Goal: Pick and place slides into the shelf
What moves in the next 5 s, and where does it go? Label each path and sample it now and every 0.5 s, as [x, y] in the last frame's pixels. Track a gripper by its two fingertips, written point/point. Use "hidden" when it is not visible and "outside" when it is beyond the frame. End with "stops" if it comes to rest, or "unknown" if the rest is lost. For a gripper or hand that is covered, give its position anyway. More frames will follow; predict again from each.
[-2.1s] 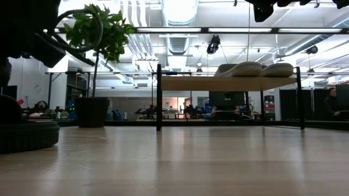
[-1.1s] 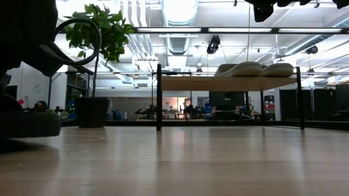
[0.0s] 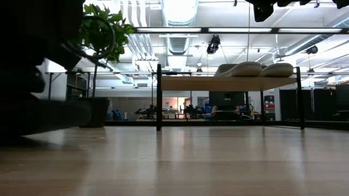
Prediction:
black slide sandal: [30, 112] [46, 77] [72, 55] [112, 27] [165, 7] [174, 4] hidden hidden hidden hidden hidden
robot's left gripper: outside [32, 82]/[32, 82] [69, 59]/[69, 59] [112, 12]/[112, 12] outside outside outside outside outside outside outside

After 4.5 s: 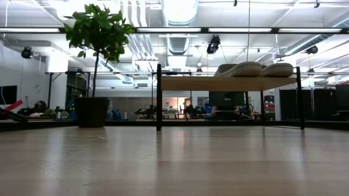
black slide sandal: hidden hidden hidden hidden [206, 1] [188, 4] [196, 3] [204, 2] [193, 6] [190, 10] [190, 11]
robot's right gripper: outside outside outside outside outside outside outside outside outside [221, 6]/[221, 3] [221, 5]/[221, 2]

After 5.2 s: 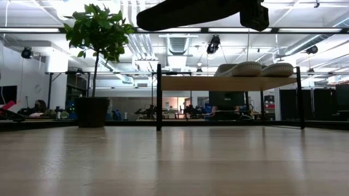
black slide sandal: [190, 11] [190, 11] [190, 12] [189, 11] [184, 8] [168, 9] [145, 11] [146, 9] [151, 8] [153, 7] [150, 6]
robot's left gripper: outside outside [188, 2]/outside outside outside outside outside outside outside outside outside
robot's right gripper: [221, 5]/[221, 2] [221, 5]/[221, 2] [221, 5]/[221, 3] [221, 5]/[221, 3] [220, 5]/outside [221, 4]/outside outside outside outside outside outside

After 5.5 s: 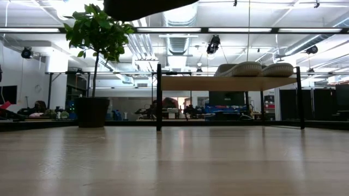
black slide sandal: [146, 6] [149, 6] [163, 7] [179, 11] [186, 13] [188, 14] [184, 14] [178, 13] [171, 12] stops
robot's right gripper: outside outside outside outside [203, 1]/[203, 1] [200, 5]/[200, 5] outside outside outside outside outside

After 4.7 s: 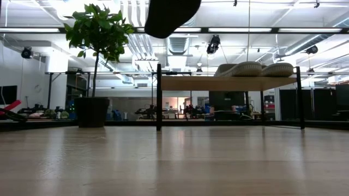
black slide sandal: [171, 12] [174, 14] [174, 15] [174, 15] [174, 16] [177, 16] [181, 16] [184, 22] [187, 30] [191, 38] [188, 50]
robot's left gripper: outside outside outside outside outside outside outside outside [173, 4]/[173, 4] [175, 20]/[175, 20] [176, 33]/[176, 33]

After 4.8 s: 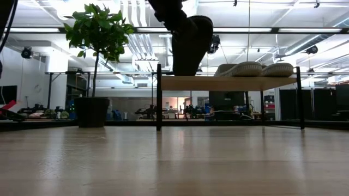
black slide sandal: [191, 46] [185, 57] [185, 60] [185, 63] [187, 67] stops
robot's left gripper: [177, 26]/[177, 26] [172, 41]/[172, 41] [172, 48]/[172, 48] [171, 49]/[173, 51] [171, 46]/[176, 56] [171, 47]/[175, 61] [171, 22]/[177, 34] outside outside outside outside
robot's right gripper: outside outside outside outside outside outside outside outside [224, 11]/[225, 12] [211, 38]/[211, 38] [203, 63]/[203, 63]

